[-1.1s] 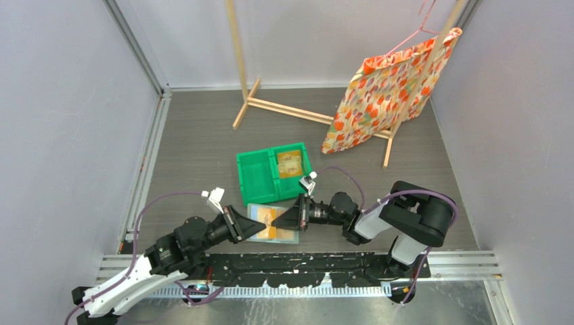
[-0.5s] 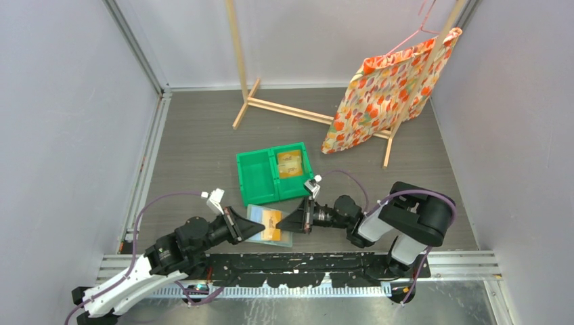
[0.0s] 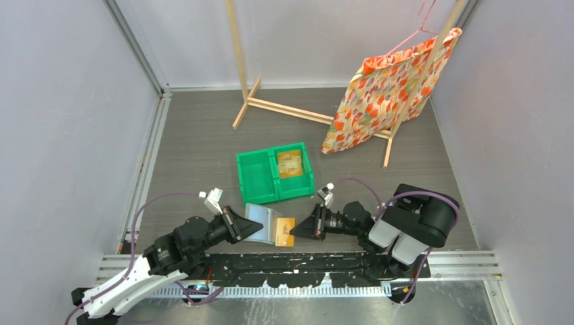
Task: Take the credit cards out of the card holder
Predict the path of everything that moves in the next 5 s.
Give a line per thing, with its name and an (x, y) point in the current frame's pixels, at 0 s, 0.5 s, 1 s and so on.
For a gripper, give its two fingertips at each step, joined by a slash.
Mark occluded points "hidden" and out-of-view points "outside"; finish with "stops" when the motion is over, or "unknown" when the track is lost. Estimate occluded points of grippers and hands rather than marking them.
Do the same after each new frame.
orange credit card: (284, 232) (307, 200) (311, 185) (307, 178) (302, 176) (297, 175) (294, 174) stops
pale blue card holder: (264, 224) (267, 225) (276, 225) (277, 225) (275, 226) (274, 228) (274, 223) stops
robot's left gripper: (261, 225)/(262, 224) (263, 225)/(263, 225) (274, 223)/(274, 223) (268, 222)/(269, 222) (265, 226)/(266, 225) (268, 228)/(268, 227) (267, 222)/(267, 222) stops
robot's right gripper: (290, 231)/(290, 231) (312, 203)/(312, 203) (318, 190)/(318, 190) (308, 175)/(308, 174) (302, 174)/(302, 174) (301, 176)/(301, 175) (295, 171)/(295, 171) (295, 171)/(295, 171) (294, 172)/(294, 172) (293, 176)/(292, 165) (292, 175)/(288, 151)

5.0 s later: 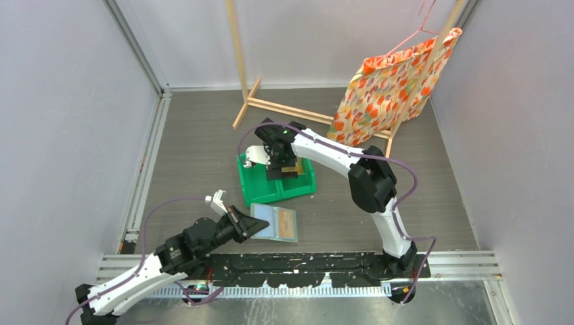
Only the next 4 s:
orange credit card: (292, 171) (293, 176) (293, 183) stops
robot's left gripper: (267, 223)/(267, 222) (267, 224)/(268, 224) (267, 225)/(268, 224) (269, 227)/(269, 227) (269, 226)/(270, 226) (270, 221)/(282, 217) (232, 209)/(243, 204) (219, 204)/(240, 200) (221, 195)/(245, 193)
robot's right gripper: (291, 175)/(288, 151) (289, 164)/(287, 139) (291, 166)/(291, 141) (289, 150)/(301, 125) (311, 172)/(335, 157) (336, 171)/(365, 165) (350, 165)/(380, 166) (364, 164)/(394, 171) (374, 169)/(404, 179)

